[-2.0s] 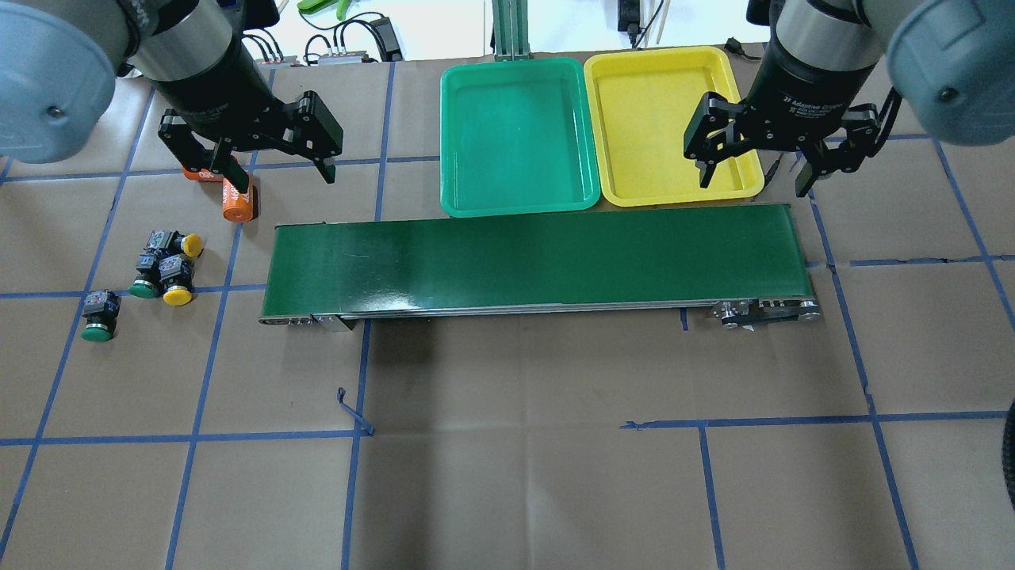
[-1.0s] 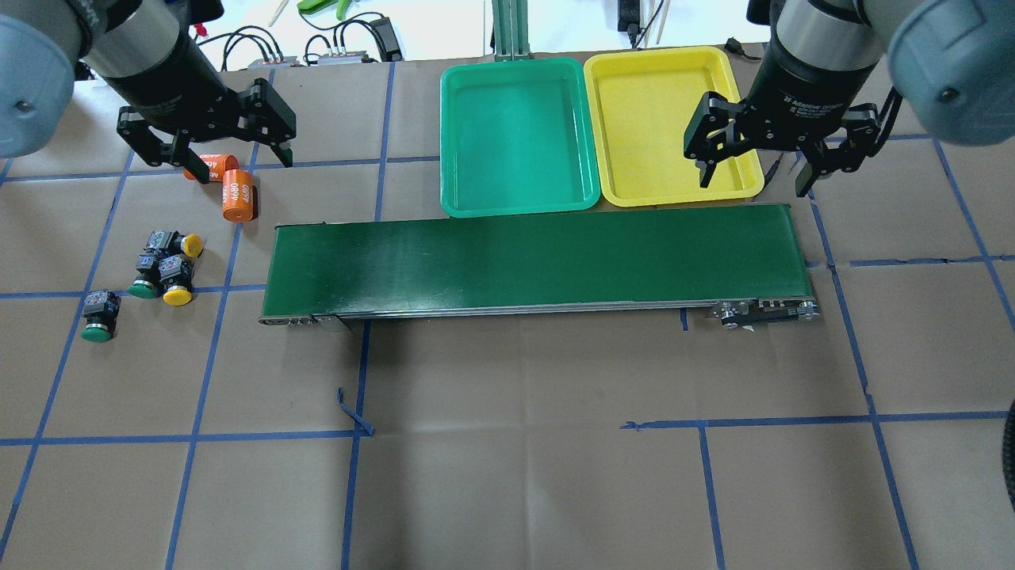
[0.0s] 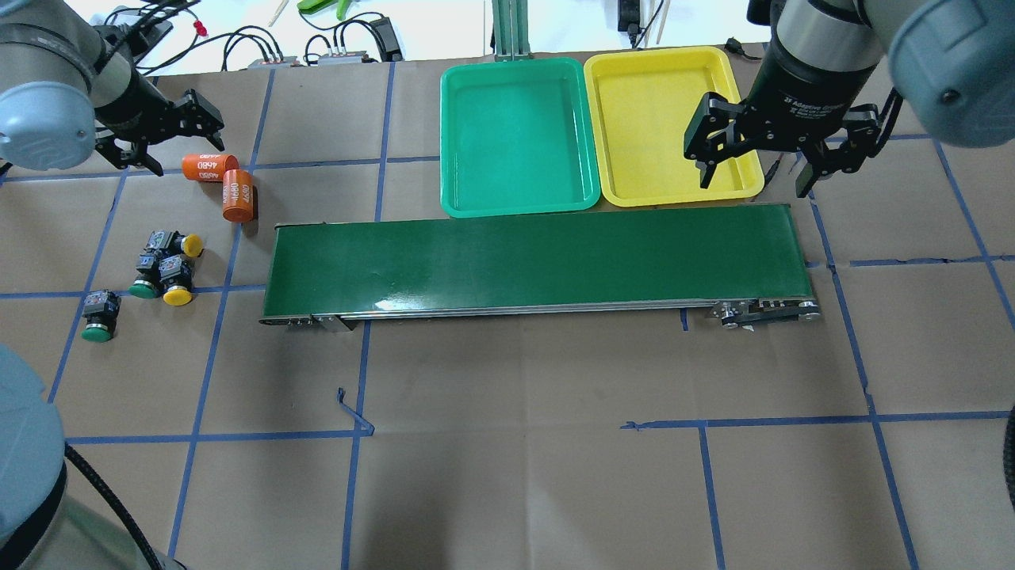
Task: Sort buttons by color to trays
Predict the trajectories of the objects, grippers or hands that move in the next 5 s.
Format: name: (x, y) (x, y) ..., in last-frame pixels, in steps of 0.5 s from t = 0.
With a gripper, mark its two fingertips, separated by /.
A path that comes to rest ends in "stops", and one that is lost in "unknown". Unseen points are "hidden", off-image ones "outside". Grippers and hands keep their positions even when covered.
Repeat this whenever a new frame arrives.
orange cylinder: (238, 196) (238, 196) (238, 196) (236, 194) (232, 186) (244, 187) (299, 208) (360, 233) (371, 252) (396, 256) (420, 260)
robot's left gripper: (164, 170)/(219, 147) (200, 202)/(251, 186) (218, 212)/(266, 199) (231, 209)/(262, 201) (232, 196)/(258, 187) (234, 204)/(260, 187) (304, 228)/(322, 203) (360, 251)/(371, 224) (376, 273)/(383, 246) (377, 270)/(390, 219) (314, 234)/(347, 185)
robot's right gripper: (707, 181)/(793, 190) (707, 181)/(794, 190) (707, 182)/(794, 191) (707, 182)/(794, 191) (707, 181)/(794, 190) (707, 181)/(794, 190) (707, 181)/(794, 190) (707, 181)/(794, 190) (707, 182)/(794, 191) (708, 182)/(795, 191) (689, 187)/(774, 199)

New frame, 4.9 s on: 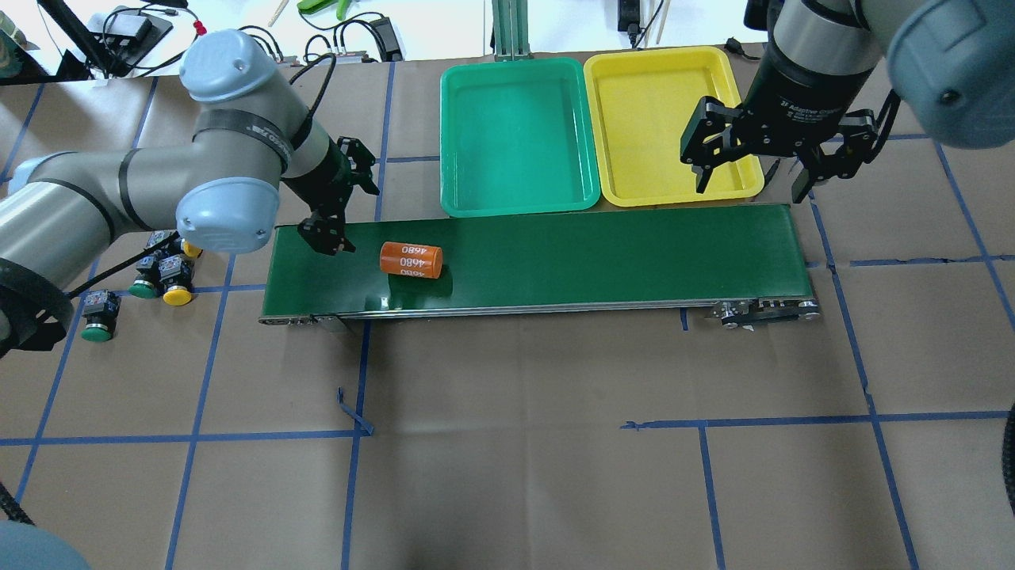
orange cylinder: (411, 260) (447, 260) (485, 258) (518, 256) (552, 254) (585, 252) (619, 251) (652, 250) (686, 248) (722, 247) (756, 246)
green push button: (100, 315) (100, 315) (100, 315) (100, 315) (100, 315) (100, 315) (100, 315) (98, 313) (95, 298) (141, 261) (228, 229)
robot's left gripper: (336, 241)/(362, 190) (256, 230)/(302, 191) (198, 222)/(251, 198) (146, 240)/(204, 228) (81, 262)/(138, 255) (61, 291)/(113, 287) (72, 312)/(118, 306) (92, 314)/(118, 310) (91, 300)/(114, 293) (136, 260)/(160, 248) (220, 241)/(240, 222)
robot's right gripper: (697, 186)/(783, 197) (680, 197)/(762, 199) (686, 238)/(745, 204) (726, 244)/(745, 183) (728, 232)/(727, 167) (715, 235)/(704, 171) stops

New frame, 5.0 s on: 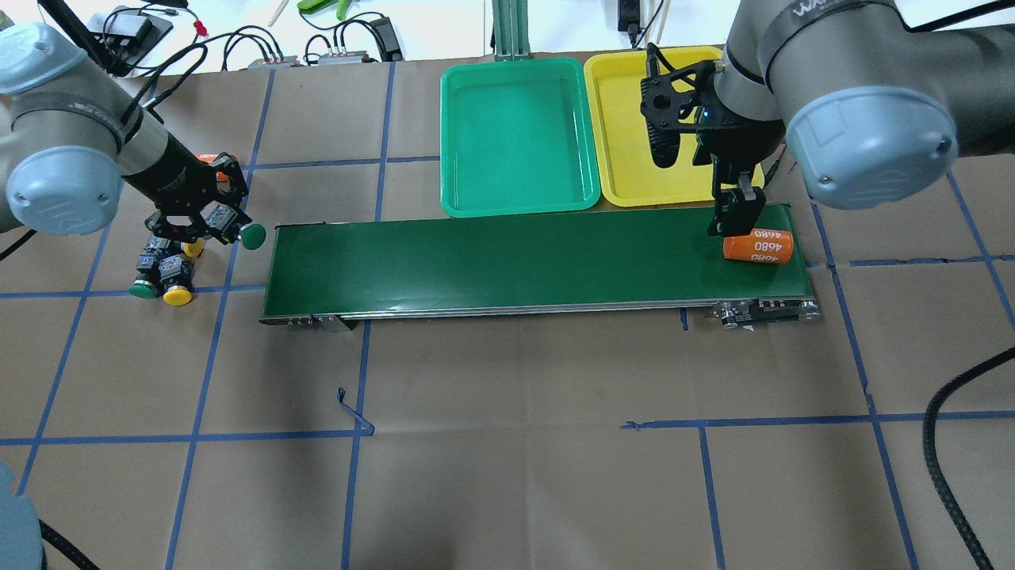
orange cylinder: (758, 245) (793, 244) (859, 266) (877, 283) (879, 299) (880, 306) stops
green push button: (235, 226) (312, 231) (339, 245) (360, 267) (391, 266) (424, 264) (457, 262) (490, 260) (523, 259) (553, 258) (586, 257)
robot's left gripper: (227, 240)/(247, 222) (302, 249)/(315, 227) (331, 267)/(341, 245) (330, 284)/(346, 249) (297, 271)/(335, 228) (208, 261)/(268, 241) (155, 256)/(216, 244) (147, 264)/(204, 252) (154, 275)/(207, 263) (157, 286)/(205, 275) (165, 289)/(196, 282)
robot's right gripper: (714, 230)/(701, 166) (714, 230)/(701, 166) (713, 233)/(701, 169) (711, 237)/(699, 174) (705, 237)/(693, 174) (704, 238)/(692, 175) (695, 241)/(683, 182) (660, 243)/(649, 186) (602, 254)/(596, 199) (582, 270)/(578, 218) (588, 279)/(582, 229)

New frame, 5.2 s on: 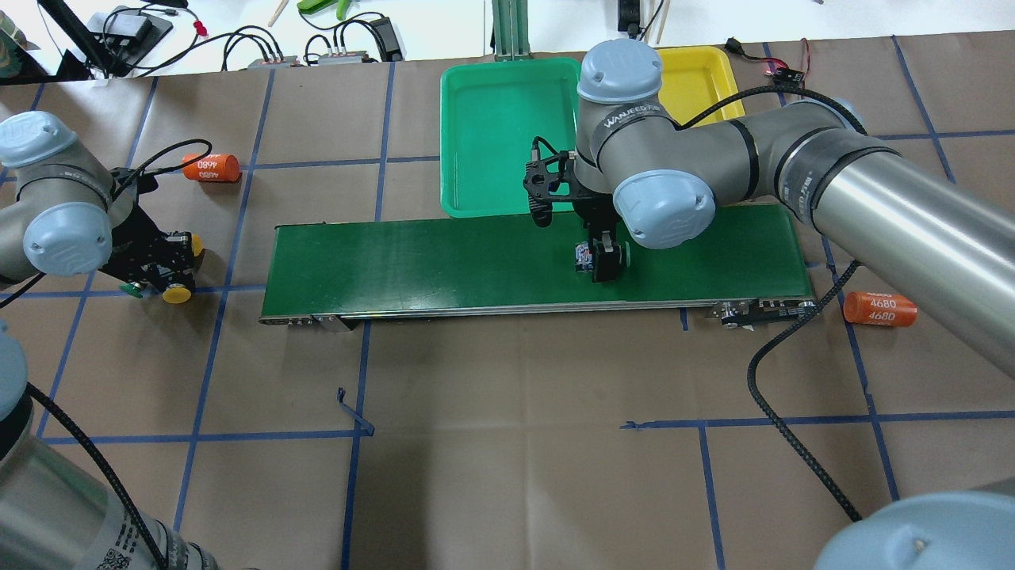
green push button: (601, 256) (636, 255) (659, 239) (682, 223) (675, 179) (607, 146) (544, 156) (536, 170) stops
yellow push button: (176, 279) (173, 261) (236, 257) (299, 253) (354, 253) (389, 255) (422, 253) (451, 253) (477, 252) (516, 250) (549, 250)
robot's left gripper: (168, 287)/(192, 280) (174, 269)/(197, 258) (238, 249)/(258, 232) (324, 261)/(339, 241) (362, 272)/(372, 251) (352, 273)/(372, 232) (279, 256)/(317, 213) (202, 251)/(252, 217) (147, 262)/(202, 248) (123, 261)/(168, 271) (137, 266)/(175, 279)
robot's right gripper: (599, 276)/(592, 227) (641, 278)/(636, 231) (677, 283)/(672, 251) (709, 249)/(706, 230) (686, 170)/(685, 151) (611, 139)/(610, 122) (557, 165)/(555, 147) (560, 167)/(556, 122) (604, 192)/(597, 143) (640, 233)/(634, 180) (634, 235)/(630, 182)

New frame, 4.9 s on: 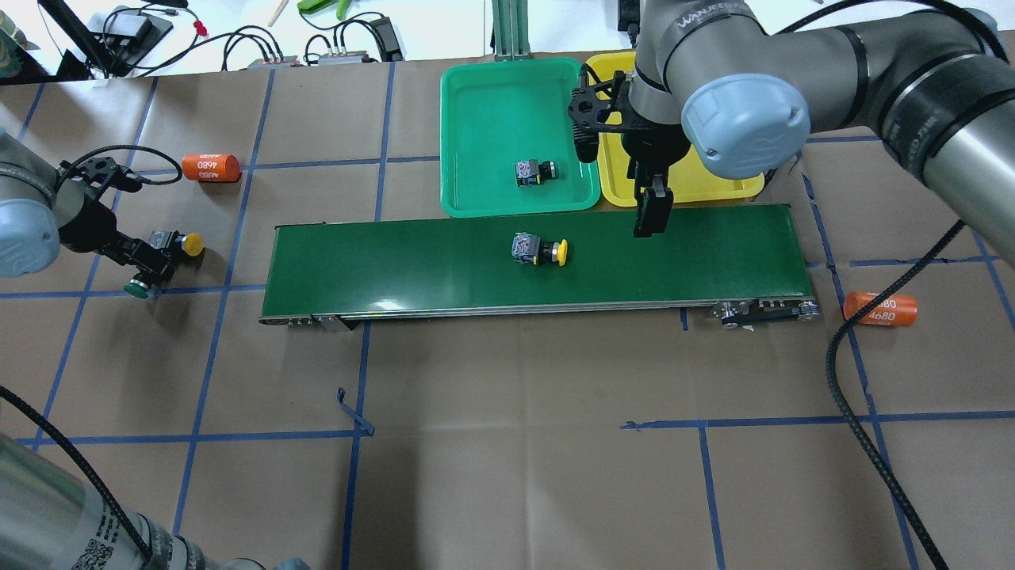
yellow push button: (539, 250) (577, 249) (611, 246) (642, 245) (675, 236) (702, 194) (695, 142) (684, 150) (673, 158) stops
green push button: (147, 275) (147, 275) (137, 267) (176, 245) (252, 222) (331, 223) (360, 232) (378, 241) (396, 250) (427, 253) (456, 252)
robot's left gripper: (133, 264)/(172, 277) (147, 271)/(173, 280) (138, 267)/(156, 269) (165, 246)/(184, 238) (250, 227)/(266, 213) (327, 234)/(337, 216) (357, 242)/(364, 225) (368, 254)/(375, 237) (353, 267)/(373, 227) (299, 258)/(334, 215) (231, 250)/(280, 216)
robot's right gripper: (639, 233)/(634, 179) (605, 242)/(606, 192) (606, 271)/(607, 222) (649, 269)/(650, 224) (683, 250)/(682, 232) (715, 205)/(714, 186) (701, 137)/(699, 119) (681, 150)/(679, 132) (681, 145)/(677, 100) (678, 165)/(676, 114) (659, 226)/(658, 173)

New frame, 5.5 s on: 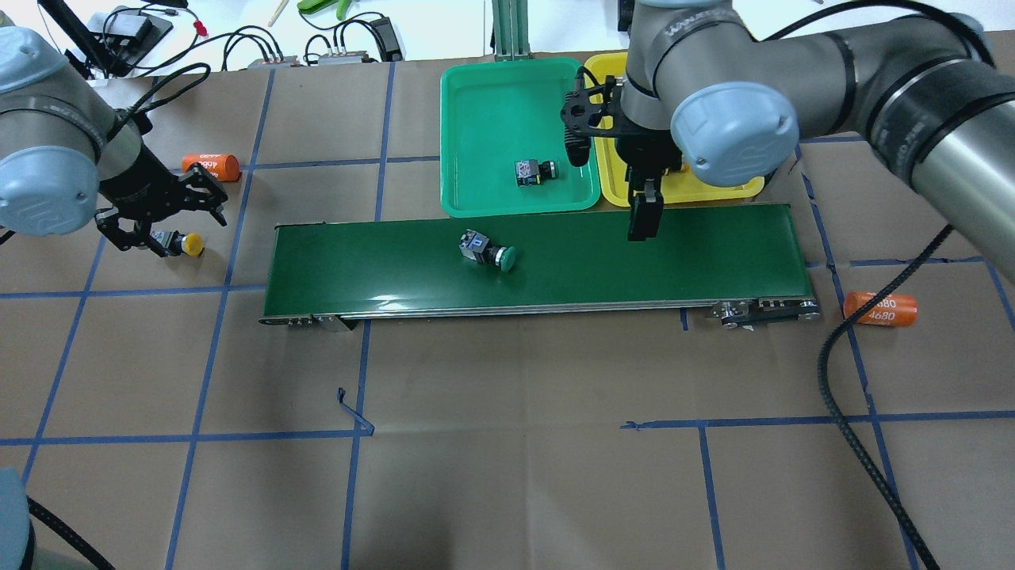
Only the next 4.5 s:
green push button: (489, 252) (524, 250) (559, 249) (590, 248) (622, 246) (667, 232) (692, 177) (679, 127) (582, 98) (545, 131)
yellow push button: (176, 244) (176, 244) (176, 244) (176, 244) (176, 244) (176, 244) (175, 239) (176, 230) (276, 204) (325, 240)
robot's left gripper: (158, 253)/(213, 226) (132, 251)/(187, 232) (124, 225)/(177, 217) (132, 228)/(171, 243) (147, 226)/(160, 261) (164, 223)/(164, 261) (170, 233)/(169, 252) (183, 213)/(181, 233) (266, 195)/(264, 216) (315, 229)/(314, 250)
robot's right gripper: (624, 240)/(623, 186) (579, 262)/(586, 207) (549, 273)/(557, 221) (592, 271)/(597, 219) (632, 275)/(635, 228) (675, 249)/(675, 230) (712, 199)/(712, 178) (666, 121)/(665, 101) (591, 108)/(590, 91) (550, 131)/(549, 111)

